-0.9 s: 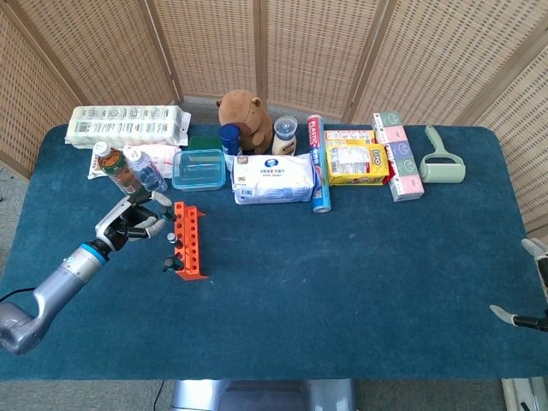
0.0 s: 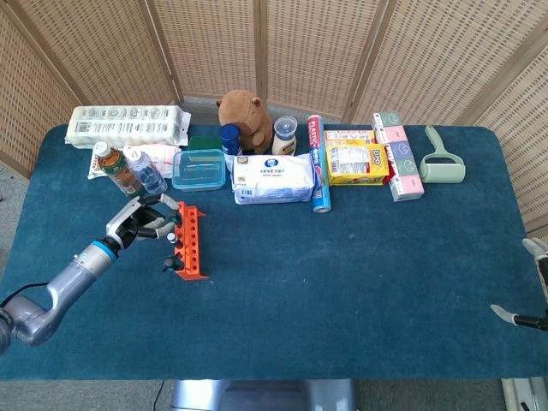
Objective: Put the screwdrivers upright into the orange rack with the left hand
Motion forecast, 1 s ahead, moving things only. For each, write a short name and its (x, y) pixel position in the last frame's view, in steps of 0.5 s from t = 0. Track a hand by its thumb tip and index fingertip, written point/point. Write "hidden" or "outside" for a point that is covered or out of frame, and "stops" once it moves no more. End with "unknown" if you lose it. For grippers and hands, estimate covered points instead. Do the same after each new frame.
left hand: (173, 224)/(178, 208) (167, 222)/(170, 201) (159, 220)/(162, 192)

